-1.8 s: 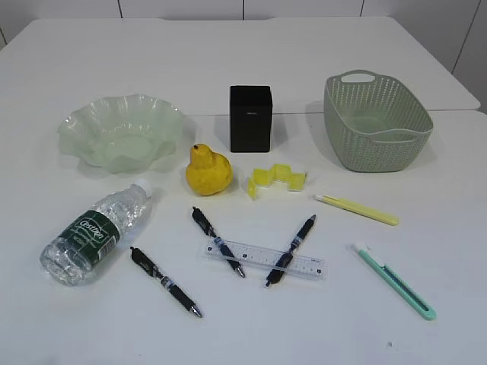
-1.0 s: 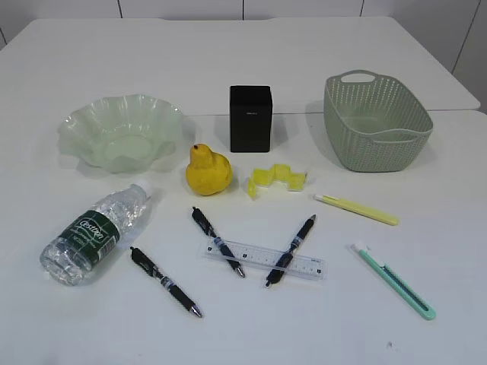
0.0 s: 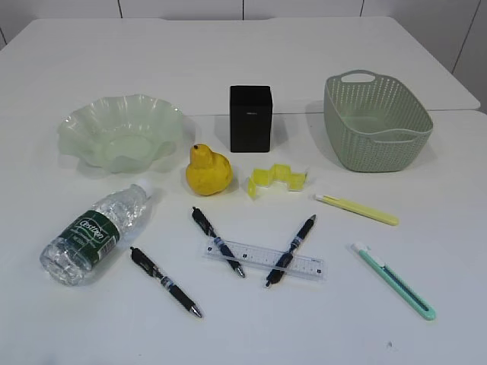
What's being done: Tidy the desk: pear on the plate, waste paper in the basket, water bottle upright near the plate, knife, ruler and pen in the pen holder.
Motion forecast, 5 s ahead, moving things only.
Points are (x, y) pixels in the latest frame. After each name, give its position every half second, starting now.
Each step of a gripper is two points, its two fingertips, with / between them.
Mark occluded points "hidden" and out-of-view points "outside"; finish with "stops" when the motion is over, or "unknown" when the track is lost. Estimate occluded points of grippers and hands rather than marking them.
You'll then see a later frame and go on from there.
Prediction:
robot's left gripper: outside outside outside outside outside outside outside outside outside/(2, 72) (73, 71)/(103, 74) (104, 81)/(131, 83)

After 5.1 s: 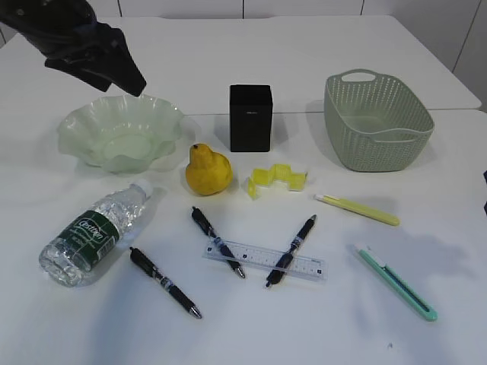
robot's left gripper: (113, 85)/(140, 88) (168, 101)/(192, 108) (171, 127)/(195, 135) (190, 125)/(213, 134) (192, 140)/(215, 149) (193, 146)/(216, 154) (198, 150)/(221, 157) (198, 154)/(220, 162) (198, 155)/(215, 161) (199, 156)/(213, 161) (197, 159)/(210, 164)
robot's right gripper: outside (485, 194)/outside stops

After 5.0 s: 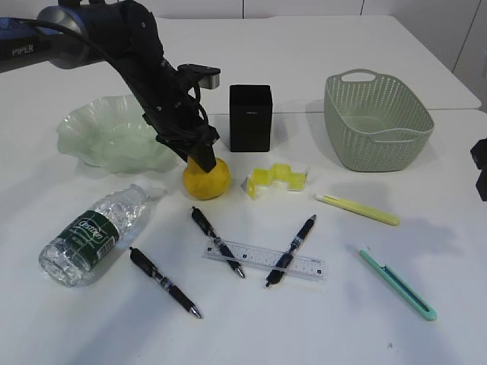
yellow pear: (205, 175) (203, 181) (207, 149) (208, 146) (208, 138) (191, 110) (160, 103) (119, 97) (108, 103) (113, 117) (117, 129)
robot's left gripper: (197, 160)/(210, 164) (194, 166)/(206, 171) (198, 134)/(211, 139) (198, 130)/(211, 135) (199, 125)/(212, 130) (180, 92)/(194, 99) (154, 85)/(168, 94) (109, 78)/(124, 86) (88, 79)/(104, 84) (104, 101)/(119, 106) (108, 116)/(122, 120)
robot's right gripper: outside outside outside (485, 191)/outside (485, 190)/outside (483, 185)/outside stops

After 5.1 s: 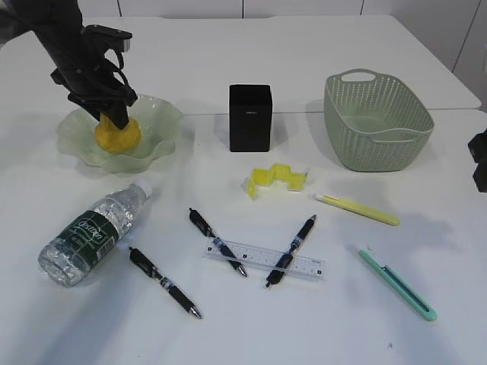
yellow pear: (117, 132) (114, 133) (116, 133) (117, 133) (118, 137) (118, 139) stops
robot's left gripper: (106, 117)/(121, 121) (104, 118)/(119, 122) (105, 118)/(120, 122) (107, 118)/(122, 122) (108, 120)/(123, 124) (108, 122)/(123, 125) (107, 125)/(122, 129) (106, 125)/(124, 129) (106, 123)/(125, 128) (94, 89)/(115, 93) (56, 35)/(79, 42)

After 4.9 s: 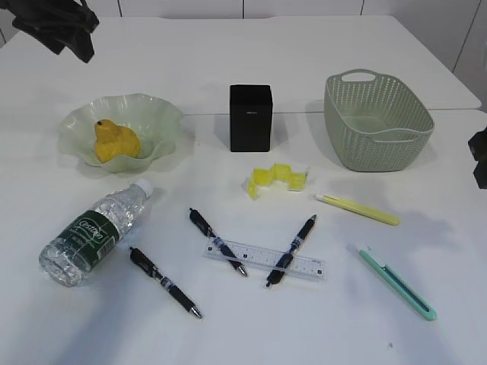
robot's left gripper: (63, 47)/(86, 54) outside/(52, 5) outside outside (22, 15)/(49, 18) (35, 52)/(61, 55) (17, 89)/(44, 91) outside/(13, 109) outside outside outside
robot's right gripper: (485, 180)/outside (484, 179)/outside (484, 178)/outside (483, 178)/outside (483, 177)/outside (481, 175)/outside (481, 174)/outside (481, 174)/outside (454, 178)/outside (430, 172)/(463, 163) (428, 179)/(465, 179)

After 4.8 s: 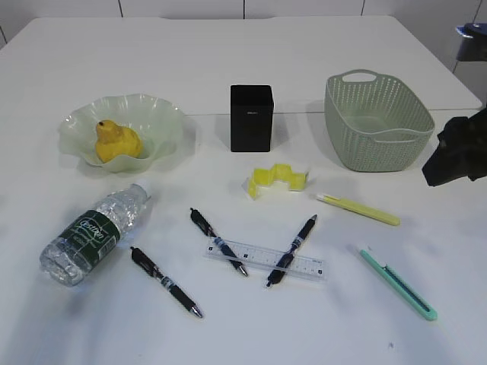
robot's right gripper: (431, 178)/(465, 171) (417, 188)/(452, 188) (383, 133)/(416, 134) (316, 131)/(346, 131) (286, 146)/(315, 144) (279, 154)/(307, 153) (279, 167)/(304, 163) (278, 161)/(301, 154) (280, 170)/(303, 163) (282, 173)/(304, 166) (283, 177)/(305, 169)

